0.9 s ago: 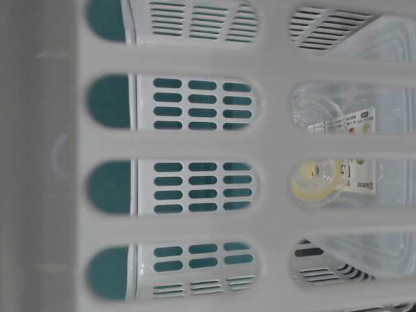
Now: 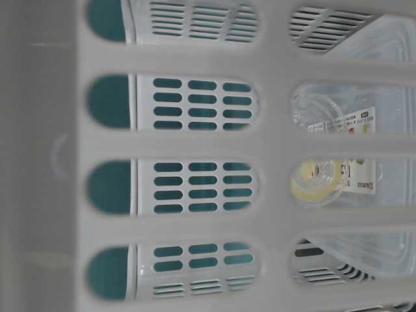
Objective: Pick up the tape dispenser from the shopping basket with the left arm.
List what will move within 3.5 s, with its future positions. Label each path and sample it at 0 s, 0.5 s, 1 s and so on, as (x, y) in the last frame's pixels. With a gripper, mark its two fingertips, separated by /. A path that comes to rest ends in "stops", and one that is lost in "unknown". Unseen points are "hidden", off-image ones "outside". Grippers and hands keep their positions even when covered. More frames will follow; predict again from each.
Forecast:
clear tape dispenser with yellowish tape: (318, 152) (318, 152) (317, 152) (242, 151) (168, 150) (95, 150) hidden hidden
black and white robot gripper: outside (139, 183)/(134, 148) (261, 177)/(270, 156) (211, 175)/(216, 151) (160, 172)/(162, 146) (112, 170)/(109, 142) outside outside

